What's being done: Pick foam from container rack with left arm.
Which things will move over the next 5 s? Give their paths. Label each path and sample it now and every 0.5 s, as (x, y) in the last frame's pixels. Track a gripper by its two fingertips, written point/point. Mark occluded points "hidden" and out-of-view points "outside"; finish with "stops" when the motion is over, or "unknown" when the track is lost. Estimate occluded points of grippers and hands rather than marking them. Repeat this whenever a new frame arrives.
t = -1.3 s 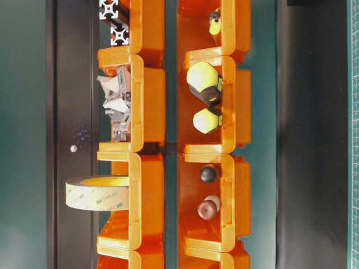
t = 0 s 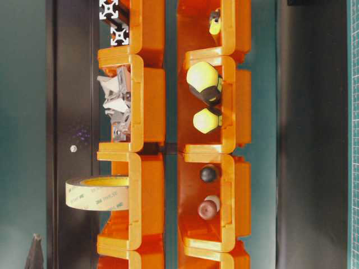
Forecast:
roll of 3M foam tape: (109, 193) (109, 193) (109, 193) (108, 193) (108, 195) (87, 201) (52, 210) (18, 218) (135, 197) (252, 176) (344, 149)
black robot gripper: (37, 235)/(76, 268) (46, 208)/(85, 241) (55, 180)/(95, 212) (53, 168)/(93, 204) (62, 167)/(97, 197) outside outside outside outside outside (267, 170)/(242, 167)

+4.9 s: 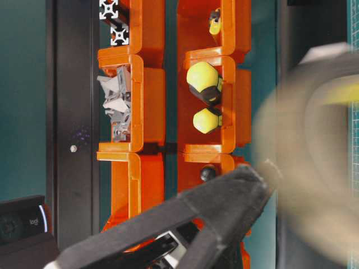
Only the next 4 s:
roll of 3M foam tape: (342, 160) (352, 114) (350, 76) (350, 74) (350, 72) (350, 69) stops
black robot gripper: (271, 171)/(247, 167) (250, 165)/(227, 166) (98, 202)/(86, 195) outside outside outside outside outside outside

